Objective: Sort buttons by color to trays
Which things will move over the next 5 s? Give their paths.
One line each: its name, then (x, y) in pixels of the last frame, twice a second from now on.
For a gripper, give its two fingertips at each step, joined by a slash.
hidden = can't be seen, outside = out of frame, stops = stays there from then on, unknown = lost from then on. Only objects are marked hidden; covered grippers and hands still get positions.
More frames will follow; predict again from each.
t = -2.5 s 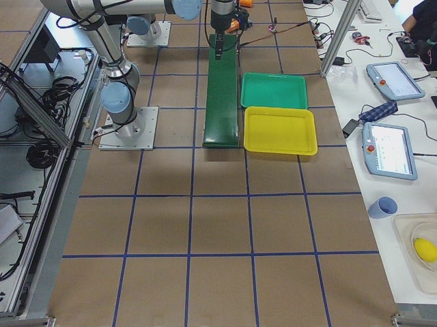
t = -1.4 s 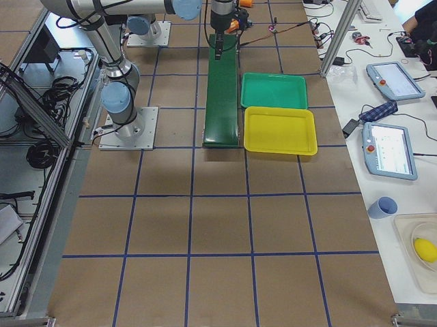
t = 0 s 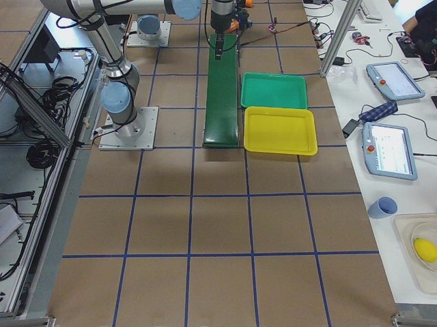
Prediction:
orange cylinder with white print: (232, 26) (231, 26) hidden hidden hidden hidden hidden hidden (222, 42) (222, 44) (221, 46)
robot's left gripper: (233, 10)/(240, 16) (228, 22)/(237, 28) (232, 26)/(239, 31) (234, 21)/(239, 24) (225, 23)/(232, 26) (219, 34)/(227, 36) (218, 35)/(226, 36) (217, 26)/(231, 29) (223, 7)/(235, 13) outside outside

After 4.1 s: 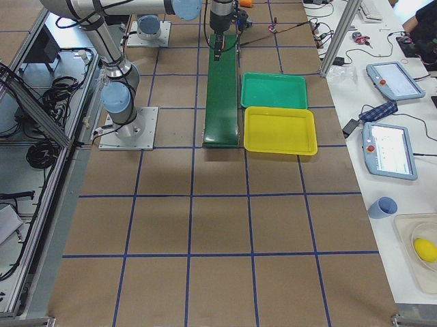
orange cylinder with white print: (222, 42) (222, 44) (221, 46) (221, 49) (221, 52) (221, 55) (220, 57) (220, 60) (219, 63) (219, 65) (219, 67)
plain orange cylinder: (245, 3) (245, 3) (245, 3) (245, 3) (245, 3) (245, 3) (246, 2) (244, 2) (235, 17) (228, 30) (226, 34)
robot's left gripper: (224, 3)/(236, 9) outside outside outside (249, 1)/(244, 6) (248, 5)/(245, 8) (248, 4)/(246, 6) (248, 4)/(244, 6) (234, 16)/(227, 17) (231, 31)/(223, 32) (227, 36)/(219, 36)

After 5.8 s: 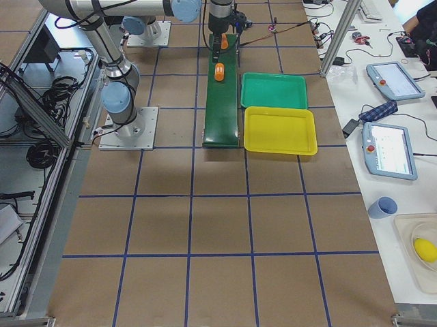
orange cylinder with white print: (219, 72) (219, 74) (219, 78) (219, 81) (219, 84) (219, 86) (218, 89) (218, 92) (218, 95) (218, 98) (218, 101)
plain orange cylinder: (224, 41) (223, 43) (223, 46) (223, 49) (223, 51) (223, 54) (222, 56) (222, 59) (222, 62) (222, 64) (221, 66)
robot's left gripper: (232, 36)/(219, 38) (245, 15)/(231, 18) (249, 11)/(243, 17) (247, 17)/(245, 23) (251, 22)/(246, 28) (249, 25)/(244, 30) (250, 24)/(246, 29) (244, 19)/(242, 24) (228, 30)/(231, 36) (221, 38)/(226, 45) (224, 34)/(230, 42)

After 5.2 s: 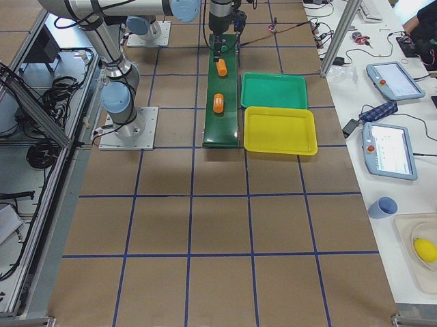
orange cylinder with white print: (218, 103) (218, 106) (218, 109) (218, 112) (218, 116) (218, 119) (218, 123) (217, 126) (217, 130) (217, 134) (217, 138)
plain orange cylinder: (221, 67) (221, 70) (221, 72) (221, 75) (221, 78) (221, 81) (221, 83) (221, 86) (221, 89) (221, 92) (221, 95)
green push button: (224, 46) (224, 48) (224, 50) (224, 52) (224, 55) (224, 58) (223, 61) (223, 64) (223, 66) (223, 69) (223, 72)
robot's left gripper: (229, 28)/(235, 35) (239, 13)/(246, 18) (237, 13)/(243, 18) (239, 16)/(244, 23) (239, 19)/(243, 26) (239, 18)/(242, 25) (239, 17)/(242, 23) (238, 19)/(241, 26) (239, 18)/(241, 24) (235, 15)/(239, 20) (226, 24)/(235, 30)
robot's right gripper: (217, 48)/(216, 61) (217, 48)/(216, 62) (220, 51)/(219, 64) (227, 54)/(226, 67) (230, 55)/(225, 67) (231, 55)/(224, 67) (232, 58)/(225, 69) (233, 58)/(220, 68) (234, 57)/(217, 64) (234, 64)/(218, 70) (235, 65)/(219, 71)

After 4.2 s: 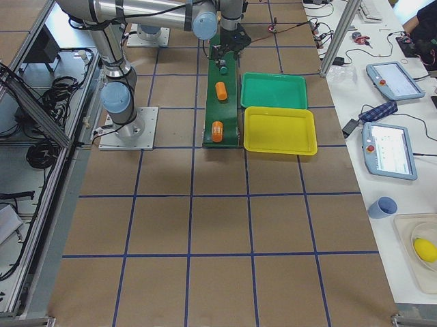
orange cylinder with white print: (217, 131) (217, 136) (217, 140) (216, 150) (214, 162) (213, 174) stops
plain orange cylinder: (221, 91) (221, 94) (221, 97) (221, 100) (221, 103) (221, 106) (221, 109) (221, 112) (221, 115) (221, 119) (221, 122)
green push button: (223, 67) (223, 70) (223, 73) (223, 76) (223, 78) (223, 81) (231, 79) (240, 77) (249, 80) (257, 86) (262, 91)
robot's left gripper: (238, 15)/(241, 20) (231, 17)/(238, 23) (222, 33)/(233, 38) (220, 44)/(232, 47) (220, 40)/(234, 44) (225, 22)/(237, 28) (228, 5)/(237, 11) (228, 1)/(238, 6) (226, 8)/(237, 11) (229, 15)/(240, 18) (228, 17)/(239, 20)
robot's right gripper: (235, 60)/(218, 66) (234, 65)/(218, 71) (236, 66)/(220, 71) (235, 69)/(220, 74) (233, 73)/(219, 77) (231, 76)/(217, 80) (230, 79)/(223, 81) (241, 74)/(234, 76) (256, 77)/(250, 80) (261, 85)/(255, 88) (265, 88)/(258, 91)

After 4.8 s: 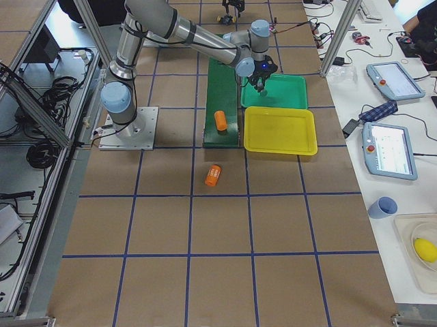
plain orange cylinder: (221, 121) (221, 123) (220, 127) (220, 130) (221, 136) (225, 147) (228, 157) (231, 166) stops
dark push button with blue-grey base: (225, 60) (225, 62) (225, 65) (225, 67) (225, 69) (225, 71) (225, 73) (225, 76) (224, 79) stops
robot's left gripper: (229, 17)/(240, 20) (227, 15)/(238, 19) (227, 15)/(238, 19) (227, 19)/(237, 23) (232, 8)/(239, 13) (236, 1)/(239, 7) (233, 15)/(231, 21) (230, 30)/(228, 38) (226, 37)/(225, 45) (230, 29)/(229, 39) (234, 12)/(233, 20)
robot's right gripper: (263, 87)/(257, 90) (265, 87)/(257, 91) (268, 75)/(256, 84) (257, 61)/(251, 74) (242, 51)/(239, 64) (235, 54)/(235, 67) (235, 60)/(236, 72) (236, 66)/(237, 79) (233, 68)/(233, 81) (228, 74)/(227, 87) (227, 80)/(226, 85)

